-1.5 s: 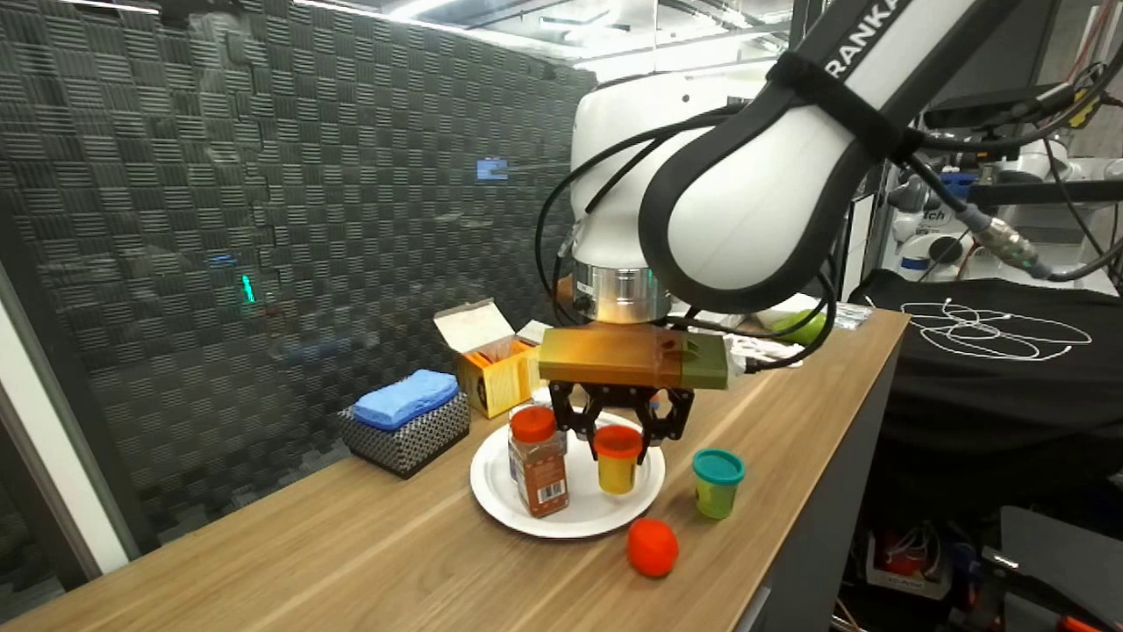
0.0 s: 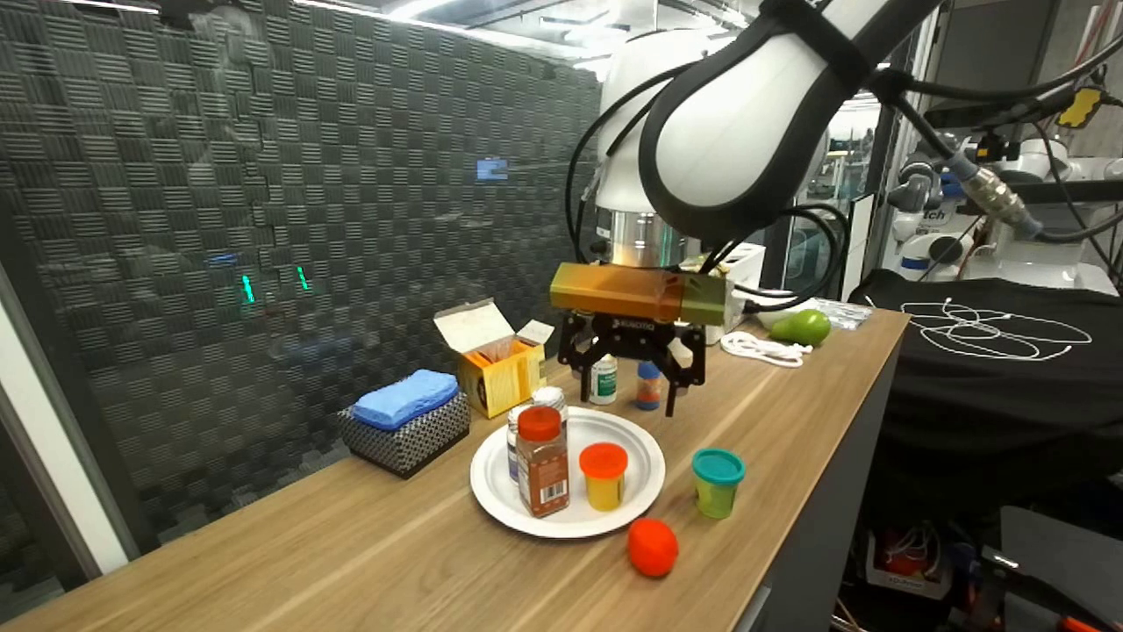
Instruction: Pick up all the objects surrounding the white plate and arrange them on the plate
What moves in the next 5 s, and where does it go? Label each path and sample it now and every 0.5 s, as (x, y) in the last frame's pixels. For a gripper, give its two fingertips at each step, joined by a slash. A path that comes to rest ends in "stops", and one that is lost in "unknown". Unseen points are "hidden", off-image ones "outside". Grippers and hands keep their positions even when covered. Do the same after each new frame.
green tub with teal lid: (716, 483) (716, 483) (716, 483) (716, 483) (716, 483) (714, 482) (702, 476) (661, 441) (621, 406) (588, 425) (562, 417)
white bottle with grey-topped cap: (549, 423) (549, 423) (549, 423) (549, 423) (549, 423) (549, 423) (547, 423) (534, 424) (521, 425) stops
gripper: (667, 411)/(590, 399) (729, 391)/(653, 404) (776, 432)/(705, 454) (773, 451)/(696, 465) (773, 456)/(695, 470) (751, 465)/(681, 476) (729, 475)/(685, 481) (679, 425)/(637, 426) (644, 406)/(603, 408) (609, 427)/(568, 428) (580, 417)/(540, 415)

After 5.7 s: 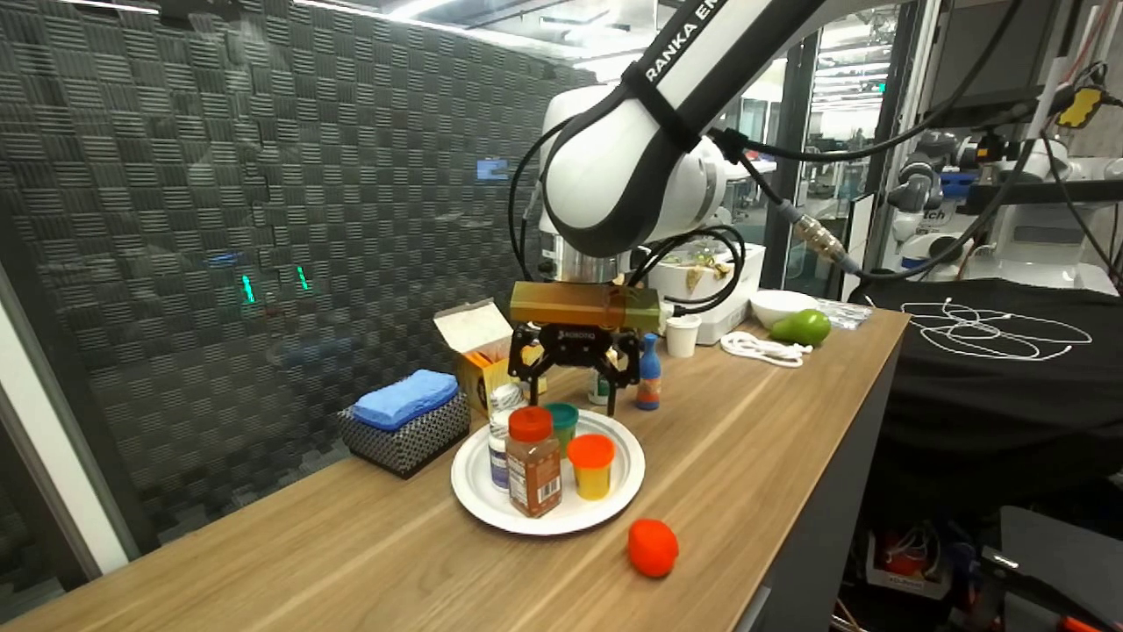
gripper: (609, 413)/(538, 409) (606, 371)/(538, 361) (613, 340)/(549, 330) (606, 347)/(546, 342) (614, 342)/(554, 342) (624, 343)/(568, 344) (610, 343)/(588, 343) (608, 333)/(592, 332) (606, 321)/(589, 321) (620, 320)/(600, 320) (621, 340)/(597, 340)

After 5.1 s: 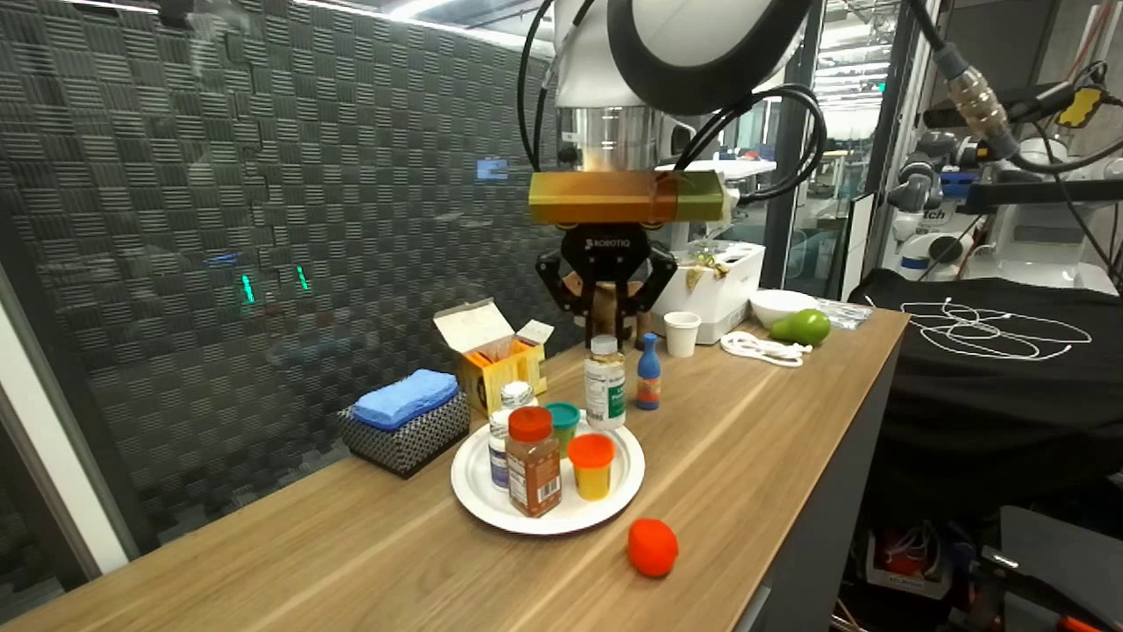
white bottle with green label: (605, 384) (567, 390) (553, 388) (551, 406) (550, 415) (555, 426) (549, 444) stops
gripper: (617, 344)/(593, 344) (581, 349)/(556, 347) (568, 349)/(544, 347) (565, 366)/(542, 364) (563, 377)/(540, 375) (569, 388)/(547, 387) (582, 399)/(541, 397) (598, 374)/(521, 368) (627, 316)/(559, 311) (658, 331)/(596, 335) (665, 336)/(607, 341)

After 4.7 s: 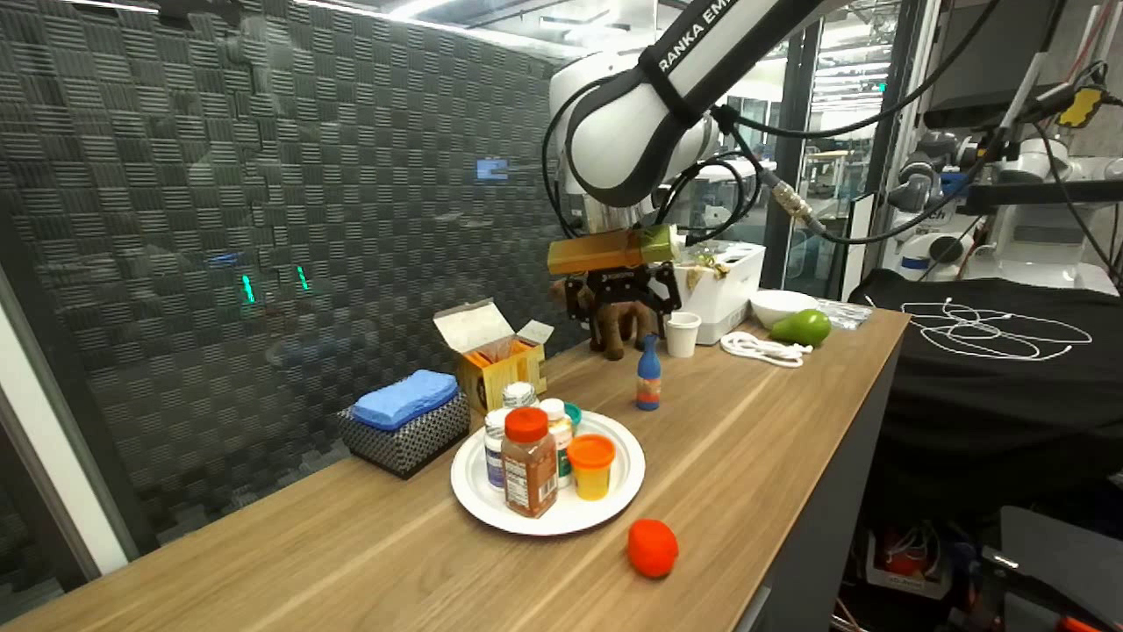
small blue bottle: (648, 372) (648, 372) (648, 372) (648, 372) (648, 372) (648, 372) (644, 371) (637, 353) (623, 348) (603, 389) (600, 425)
gripper: (662, 337)/(601, 343) (663, 335)/(613, 339) (663, 337)/(634, 339) (683, 333)/(625, 339) (680, 347)/(621, 352) (668, 342)/(616, 344) (653, 349)/(636, 349) (648, 334)/(635, 334) (632, 313)/(617, 312) (614, 365)/(598, 364) (610, 395)/(593, 394)

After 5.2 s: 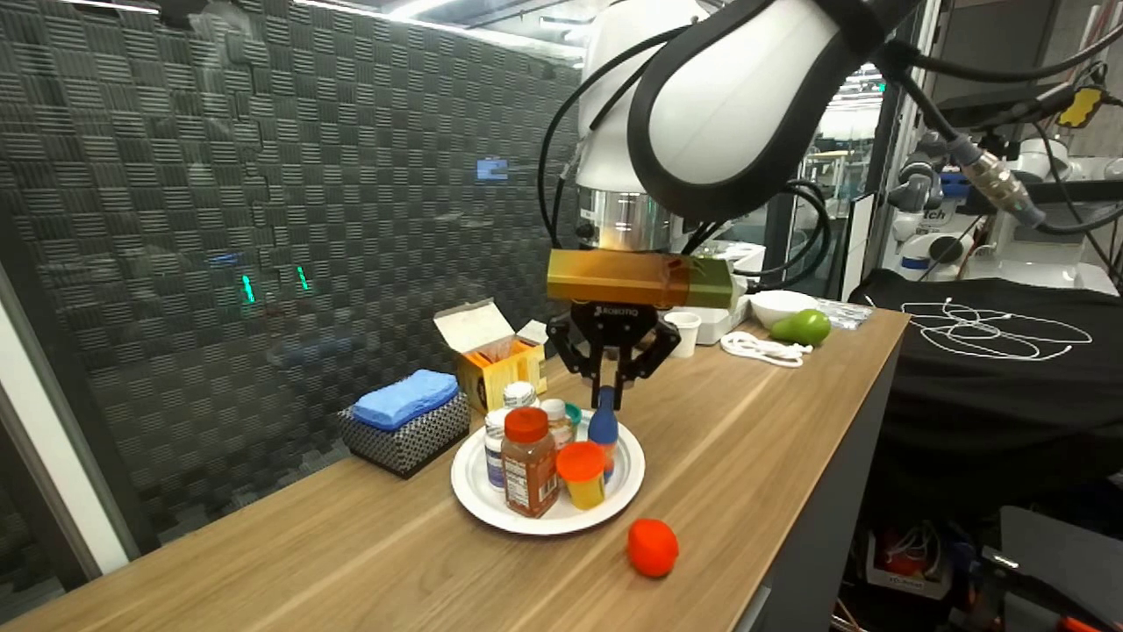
gripper: (614, 406)/(597, 404) (612, 416)/(595, 414) (628, 420)/(579, 417) (649, 374)/(567, 370) (717, 411)/(632, 424) (740, 505)/(648, 526) (713, 556)/(621, 579) (676, 548)/(594, 569) (684, 515)/(612, 538) (703, 542)/(626, 571) (661, 553)/(616, 566)

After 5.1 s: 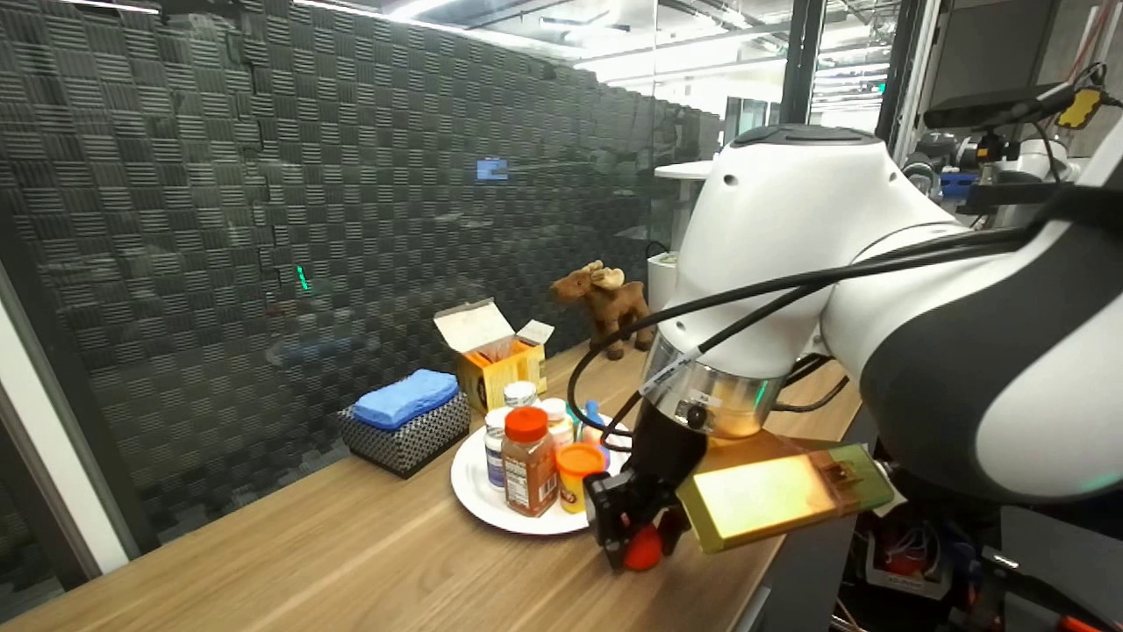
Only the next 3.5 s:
red toy fruit: (640, 542) (634, 521) (627, 500) (616, 468) (611, 465) (609, 471) stops
gripper: (657, 549)/(613, 562) (651, 523)/(608, 533) (647, 510)/(604, 518) (632, 473)/(592, 480) (632, 477)/(593, 484) (639, 478)/(577, 491) (666, 423)/(593, 440) (749, 318)/(691, 354)

